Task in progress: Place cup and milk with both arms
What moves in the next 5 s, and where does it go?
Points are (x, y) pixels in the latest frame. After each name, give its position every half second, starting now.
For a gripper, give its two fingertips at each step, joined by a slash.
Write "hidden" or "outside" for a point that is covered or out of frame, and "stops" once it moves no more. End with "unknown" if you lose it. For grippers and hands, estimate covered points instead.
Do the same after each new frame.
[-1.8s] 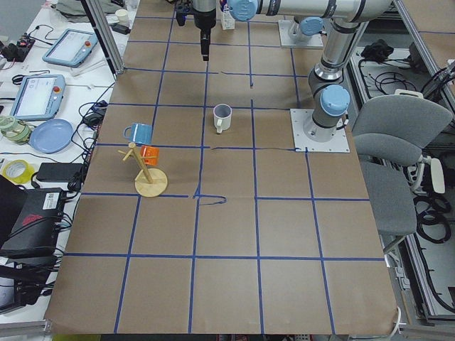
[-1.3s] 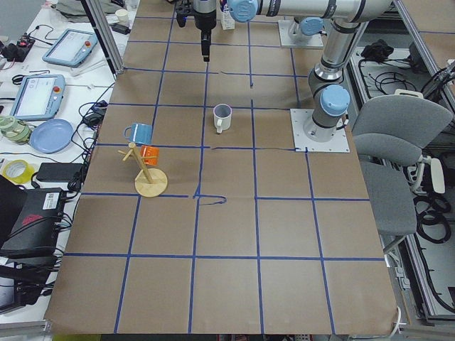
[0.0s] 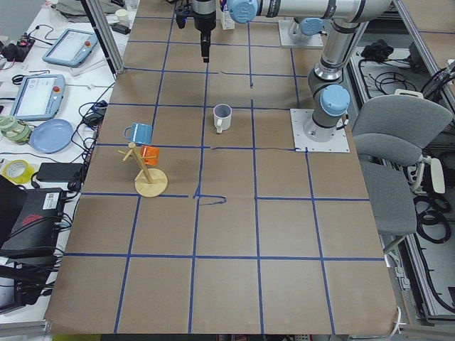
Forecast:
white mug: (223, 118) (223, 118) (223, 118) (223, 118) (223, 118) (223, 118) (222, 117) (214, 108) (207, 99) (204, 88) (209, 73)
left gripper: (206, 63)/(206, 58) (207, 64)/(207, 59) (211, 75)/(212, 71) (219, 94)/(219, 89) (226, 112)/(227, 108) (230, 120)/(231, 116) (231, 123)/(233, 119) (223, 111)/(226, 106) (215, 100)/(219, 94) (210, 87)/(215, 81) (214, 73)/(218, 67)

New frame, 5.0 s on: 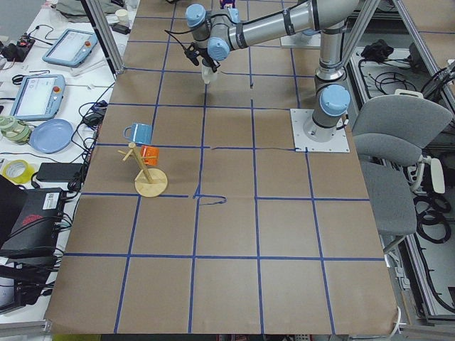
white mug: (209, 72) (214, 69) (219, 67) stops
milk carton: (227, 15) (227, 15) (227, 15) (227, 15) (227, 15) (226, 15) (222, 14) (218, 13) (215, 22) (214, 38) (214, 43)
left gripper: (214, 72)/(218, 66) (218, 69)/(222, 64) (223, 67)/(226, 61) (220, 64)/(222, 59) (214, 62)/(216, 57) (207, 62)/(209, 58) (209, 65)/(210, 60) (211, 67)/(212, 63) (214, 67)/(214, 63) (217, 64)/(217, 60) (219, 65)/(219, 61)
right gripper: outside outside outside outside outside (226, 6)/(226, 1) (222, 5)/(222, 1) (218, 5)/(218, 1) (215, 14)/(215, 10) (214, 30)/(214, 25) (214, 35)/(214, 30)

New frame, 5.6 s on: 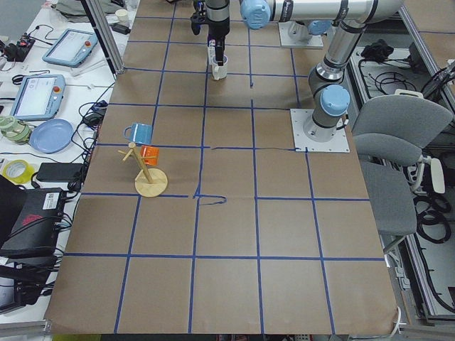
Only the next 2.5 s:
right gripper: (215, 40)/(215, 36) (215, 35)/(215, 30) (215, 29)/(215, 24) (215, 23)/(215, 18) outside outside

